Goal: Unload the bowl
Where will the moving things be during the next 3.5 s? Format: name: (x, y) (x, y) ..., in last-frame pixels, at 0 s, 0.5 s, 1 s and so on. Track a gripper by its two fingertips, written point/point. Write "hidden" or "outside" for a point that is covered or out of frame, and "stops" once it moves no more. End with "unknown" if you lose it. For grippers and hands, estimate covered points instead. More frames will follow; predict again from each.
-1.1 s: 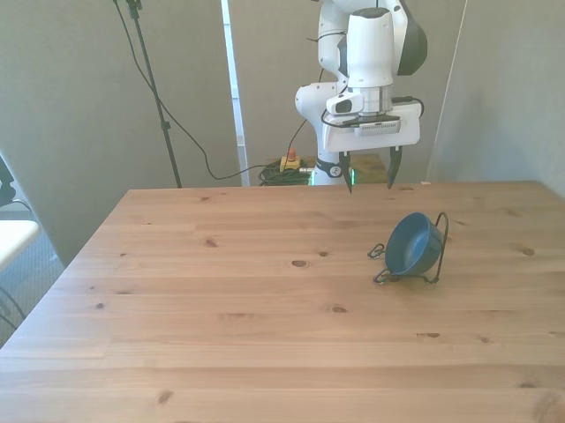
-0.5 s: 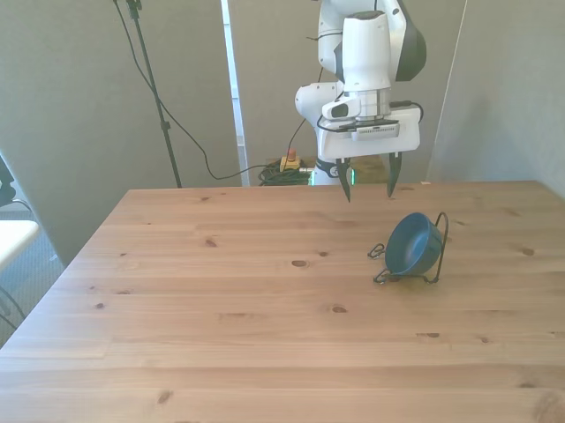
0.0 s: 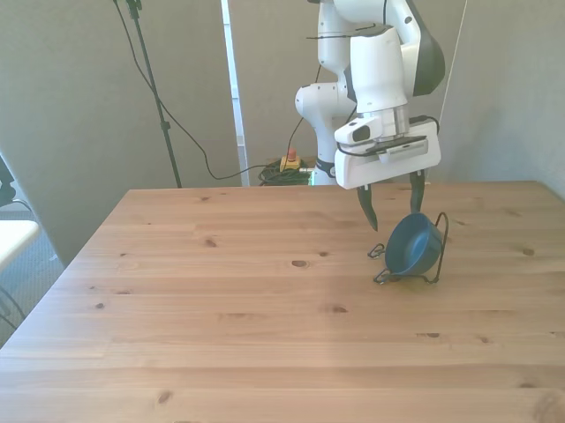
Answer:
blue bowl: (413, 245) (413, 245) (413, 245) (413, 246) (403, 230) (380, 211) (345, 207) (316, 204)
gripper: (377, 225)/(414, 214) (394, 236)/(426, 221) (397, 233)/(423, 219) (402, 230)/(416, 222) (413, 223)/(415, 222) (407, 186)/(407, 186) (355, 178)/(355, 178) (336, 208)/(336, 208)

